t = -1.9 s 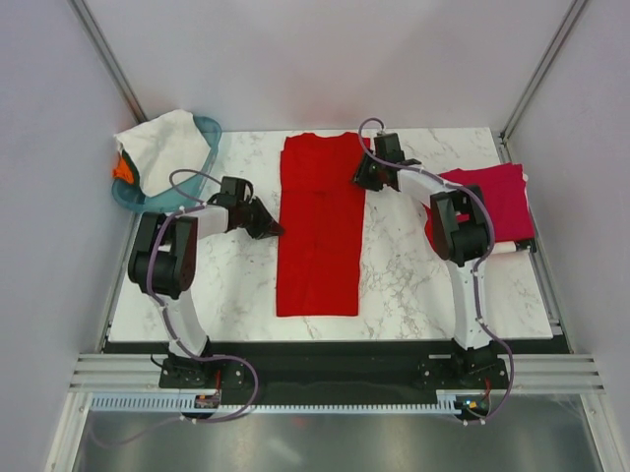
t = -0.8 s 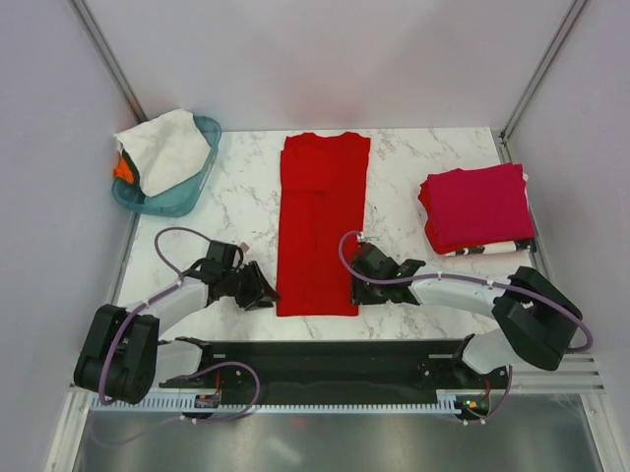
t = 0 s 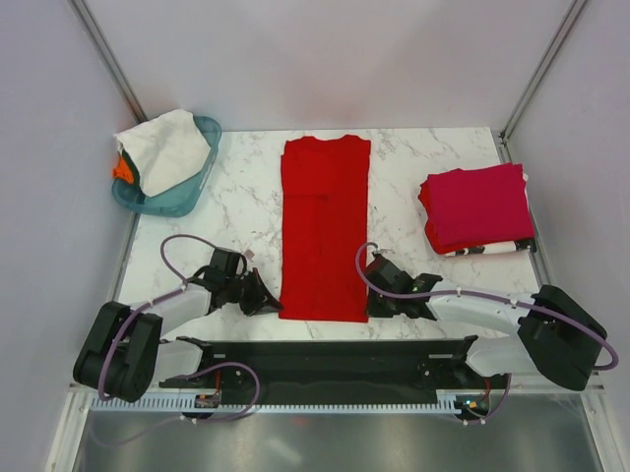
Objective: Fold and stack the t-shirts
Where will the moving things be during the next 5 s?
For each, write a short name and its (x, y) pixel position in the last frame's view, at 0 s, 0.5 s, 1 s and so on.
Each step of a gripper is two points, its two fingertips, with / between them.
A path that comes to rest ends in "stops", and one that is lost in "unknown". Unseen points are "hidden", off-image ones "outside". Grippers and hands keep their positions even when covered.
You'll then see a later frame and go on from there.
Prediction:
red t-shirt: (325, 228) (325, 231) (326, 227) (325, 216) (325, 203) (325, 197) stops
robot's left gripper: (281, 307)/(281, 307) (281, 314)/(281, 314) (283, 311)/(283, 311) (288, 248)/(288, 248) (284, 209)/(284, 209) (288, 202)/(288, 202) (282, 210)/(294, 193) (271, 247)/(286, 233) (275, 257)/(286, 248) (280, 256)/(286, 251) (281, 254)/(281, 254)
robot's right gripper: (366, 312)/(366, 312) (365, 315)/(369, 316) (366, 312)/(366, 312) (366, 245)/(366, 245) (365, 205)/(365, 205) (364, 200)/(364, 200) (358, 199)/(377, 206) (355, 244)/(369, 248) (358, 253)/(369, 256) (359, 254)/(364, 256) (362, 254)/(362, 254)

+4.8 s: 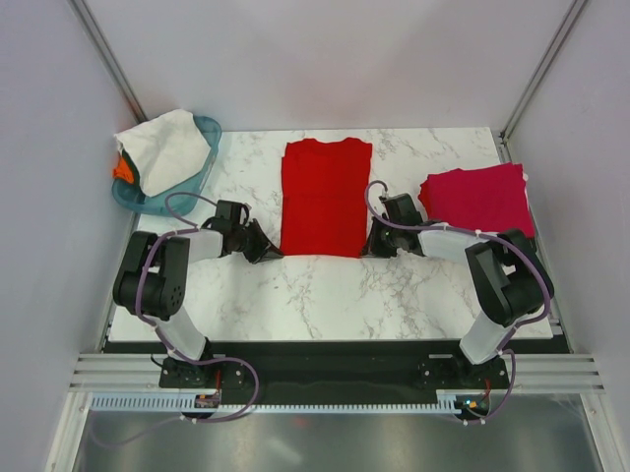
red t-shirt: (325, 197) (322, 201) (323, 202) (324, 202) (323, 196) (323, 195) (323, 195) (323, 193) (323, 191) (354, 175) (441, 167)
robot's left gripper: (282, 254)/(282, 254) (279, 259)/(279, 259) (278, 257)/(278, 257) (276, 216)/(276, 216) (280, 171)/(280, 171) (278, 170)/(291, 150) (275, 178)/(290, 162) (284, 177)/(289, 172) (288, 175)/(288, 175) (309, 147)/(309, 147) (395, 148)/(395, 148)
robot's right gripper: (362, 254)/(362, 254) (362, 249)/(362, 249) (369, 249)/(369, 249) (368, 202)/(368, 202) (363, 166)/(363, 166) (358, 166)/(374, 175) (357, 172)/(374, 179) (356, 173)/(359, 174) (356, 173)/(356, 173) (373, 142)/(373, 142) (501, 122)/(501, 122)

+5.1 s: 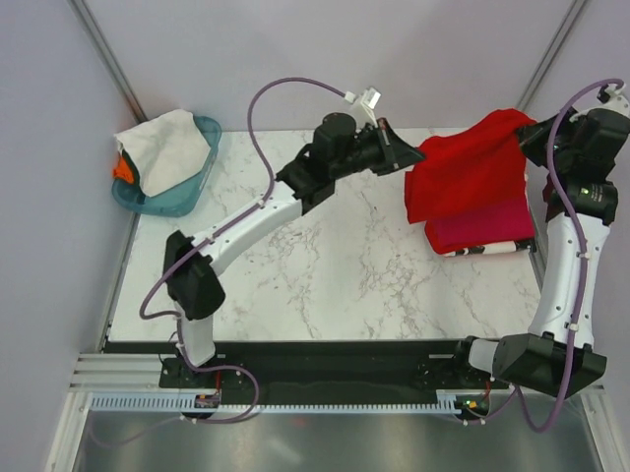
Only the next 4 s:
red t-shirt: (470, 171) (485, 193) (487, 202) stops
robot's left gripper: (423, 155)/(423, 155) (459, 180)/(459, 180) (456, 181)/(456, 181) (432, 164)/(451, 152) (400, 148)/(426, 141) (308, 151)/(336, 145) (263, 217)/(288, 208) (261, 247)/(288, 243) (272, 254)/(296, 252)
robot's right gripper: (521, 130)/(521, 130) (556, 167)/(556, 167) (547, 175)/(547, 175) (527, 150)/(543, 172) (536, 131)/(558, 153) (441, 123)/(470, 130) (363, 204)/(390, 200) (371, 246)/(397, 243) (364, 248)/(388, 245)

